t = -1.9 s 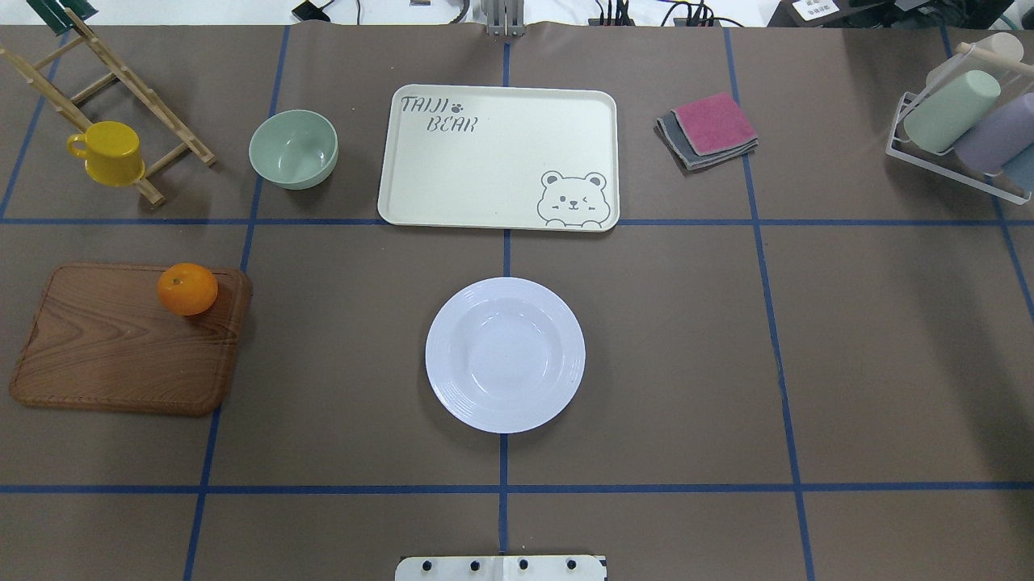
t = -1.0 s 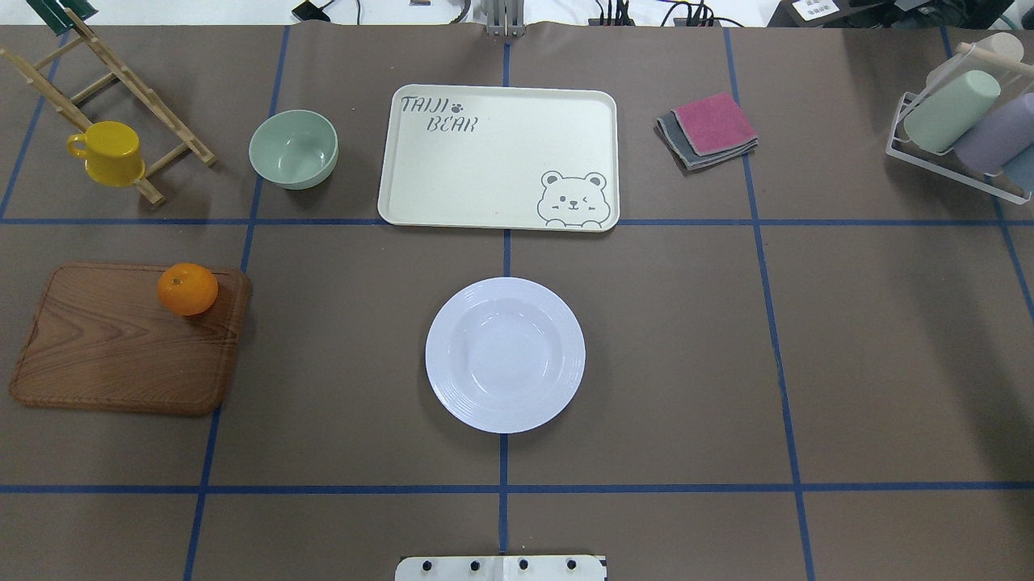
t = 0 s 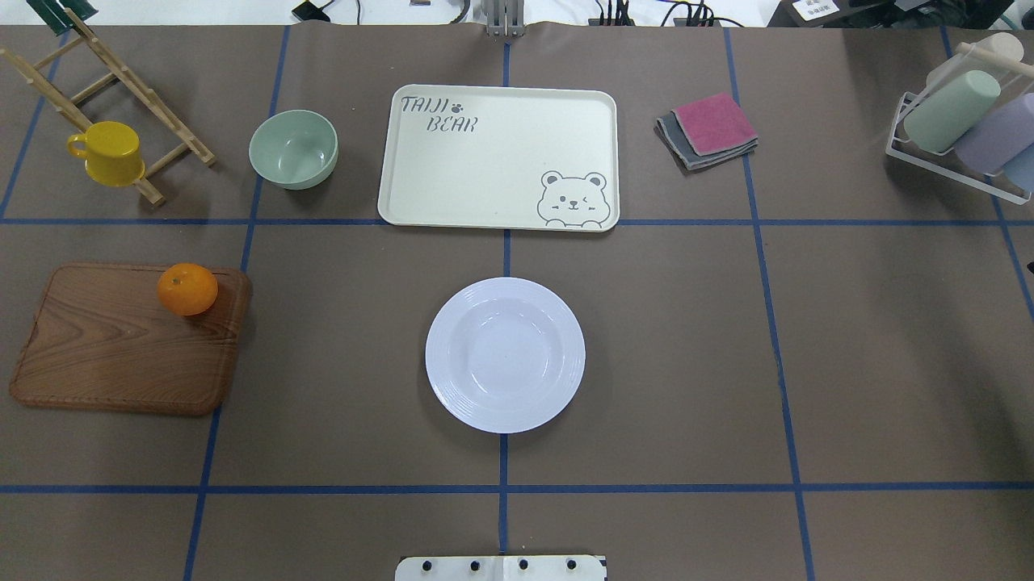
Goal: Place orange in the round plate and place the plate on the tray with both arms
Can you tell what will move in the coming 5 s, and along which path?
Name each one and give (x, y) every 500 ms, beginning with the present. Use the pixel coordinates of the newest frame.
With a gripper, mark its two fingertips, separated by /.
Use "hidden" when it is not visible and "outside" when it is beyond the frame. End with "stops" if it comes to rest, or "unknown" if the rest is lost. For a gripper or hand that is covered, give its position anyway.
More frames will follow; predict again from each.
orange: (187, 289) (187, 289) (187, 289) (187, 289) (187, 289) (187, 289) (187, 289) (187, 289) (191, 290) (237, 274) (349, 270)
robot's left gripper: outside outside (75, 227)/(132, 253) (147, 267)/(202, 292) (159, 268)/(213, 292) (165, 268)/(219, 291) (162, 273)/(215, 295) (163, 278)/(216, 299) (169, 284)/(216, 302) (209, 266)/(251, 279) (341, 272)/(389, 278)
robot's right gripper: outside (1013, 267)/outside (1009, 268)/outside (1006, 271)/outside (1002, 274)/outside (997, 274)/outside (989, 271)/(1029, 240) (987, 272)/(1027, 241) (983, 271)/(1022, 240) stops

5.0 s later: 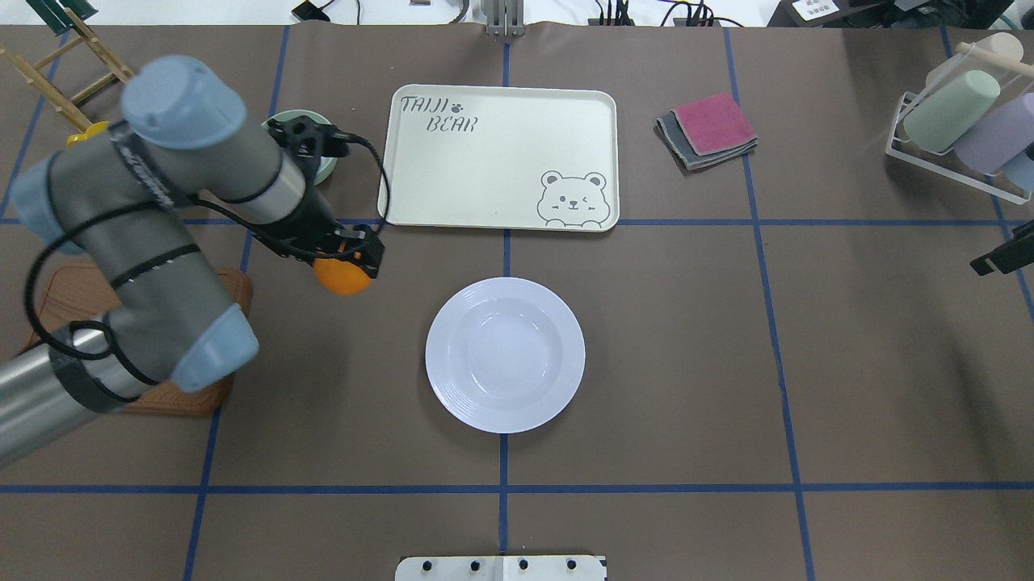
orange: (342, 266) (410, 300) (468, 320) (490, 329) (495, 345) (500, 351) (503, 355) stops
robot's left gripper: (326, 266)/(373, 272) (411, 320)/(462, 327) (449, 314)/(500, 322) (467, 325)/(516, 333) (471, 342)/(519, 352) (477, 347)/(525, 357) (479, 349)/(526, 360) (483, 352)/(532, 364) (472, 345)/(532, 359) (397, 306)/(461, 323) (325, 259)/(390, 273)
robot's right gripper: (978, 268)/(1017, 237) (974, 269)/(1013, 238) (972, 270)/(1011, 239) (971, 269)/(1009, 238) (970, 269)/(1008, 237) (967, 268)/(1006, 236) (956, 259)/(993, 227) (955, 260)/(993, 227) (942, 257)/(980, 225) (844, 248)/(890, 226) (665, 290)/(719, 274)

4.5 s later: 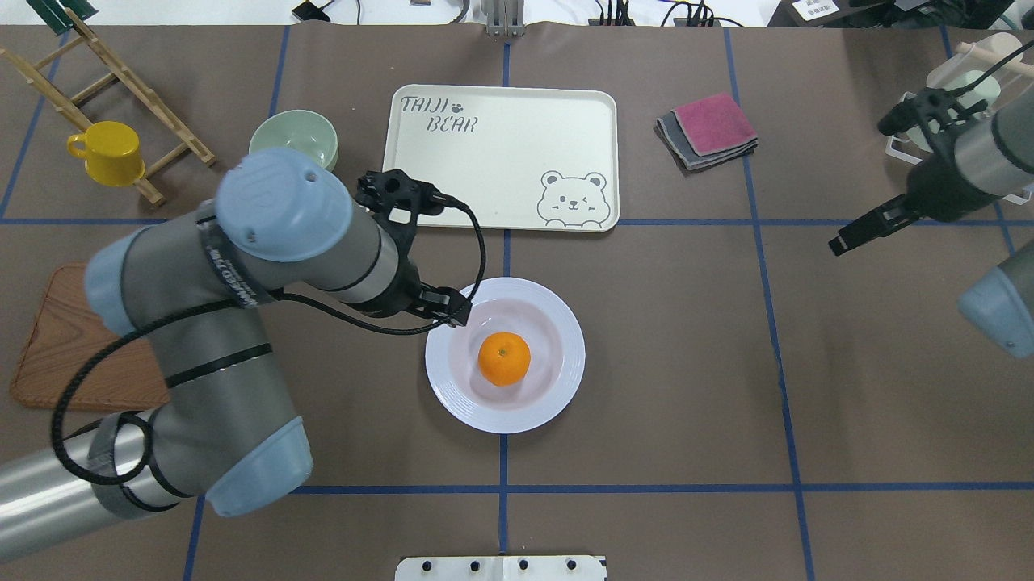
robot's left gripper: (391, 301)/(455, 318) (320, 256)/(385, 270) (226, 209)/(288, 229) (185, 191)/(247, 212) stops
robot's right gripper: (831, 250)/(878, 228) (652, 295)/(707, 280) (578, 330)/(628, 332) (568, 320)/(609, 335) (555, 324)/(591, 347) (560, 315)/(589, 346) (562, 316)/(588, 348) (566, 320)/(592, 353) (563, 333)/(591, 363) (561, 341)/(578, 362) (564, 355)/(578, 375)

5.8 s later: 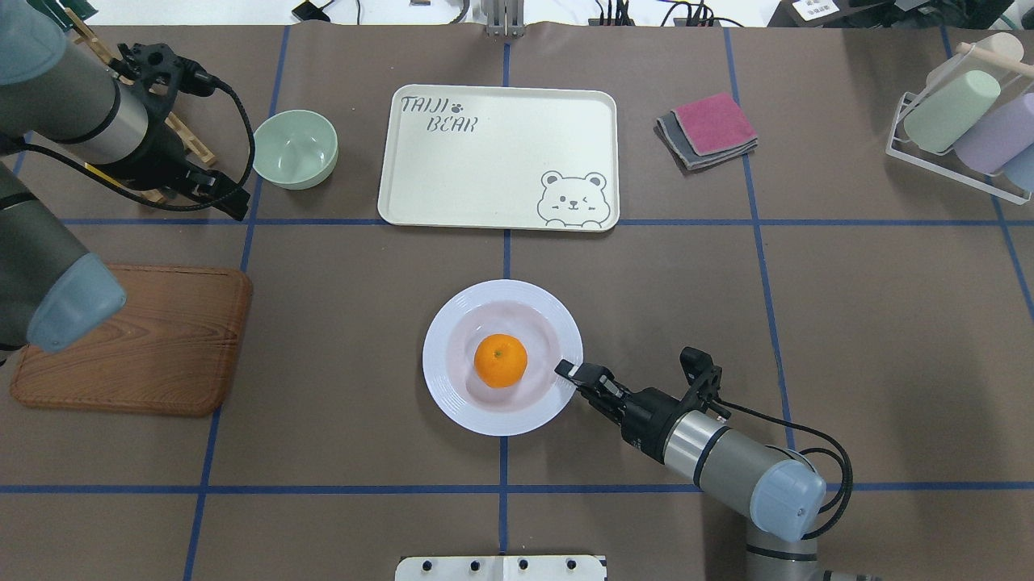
orange: (501, 361) (496, 350) (491, 334) (489, 283) (488, 203) (502, 160) (510, 145) (509, 150) (509, 155) stops
round white plate: (502, 358) (501, 354) (496, 343) (494, 292) (492, 211) (504, 167) (511, 151) (511, 157) (511, 163) stops
robot's right gripper: (559, 365)/(564, 372) (555, 365)/(558, 369) (551, 356)/(552, 357) (548, 320)/(549, 322) (540, 236)/(540, 238) (546, 177)/(547, 179) (544, 179)/(545, 182) (543, 182)/(544, 187) (537, 173)/(545, 208) (544, 205)/(559, 249) (560, 232)/(600, 255)

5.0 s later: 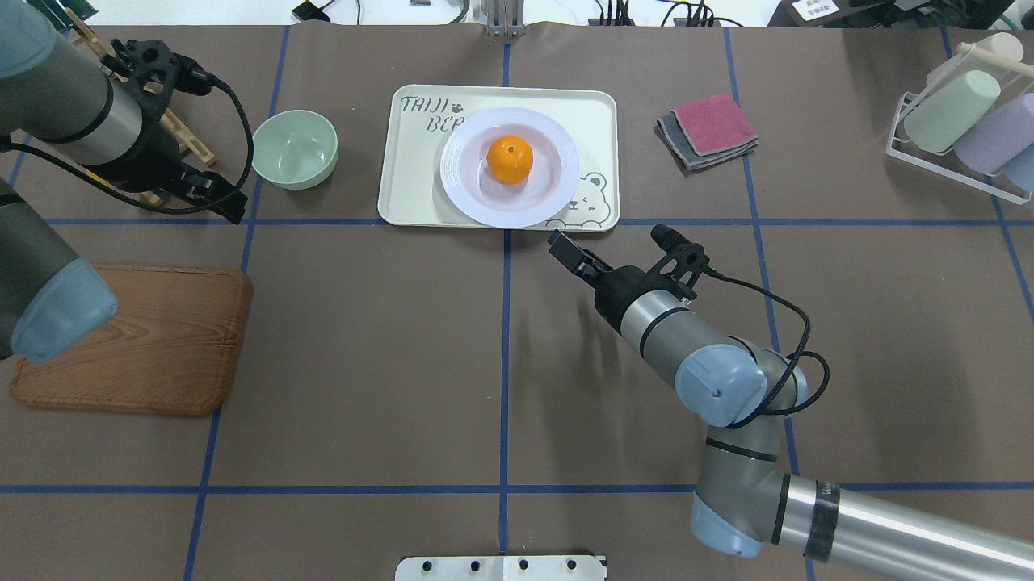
robot's left gripper: (175, 193)/(238, 216) (164, 180)/(225, 209) (123, 168)/(182, 204) (27, 170)/(82, 209) outside/(18, 211) outside/(6, 214) outside outside outside outside outside
robot's right gripper: (555, 234)/(595, 259) (649, 187)/(696, 192) (823, 163)/(871, 145) (958, 211)/(1002, 187) (1000, 233)/outside outside outside outside outside outside outside

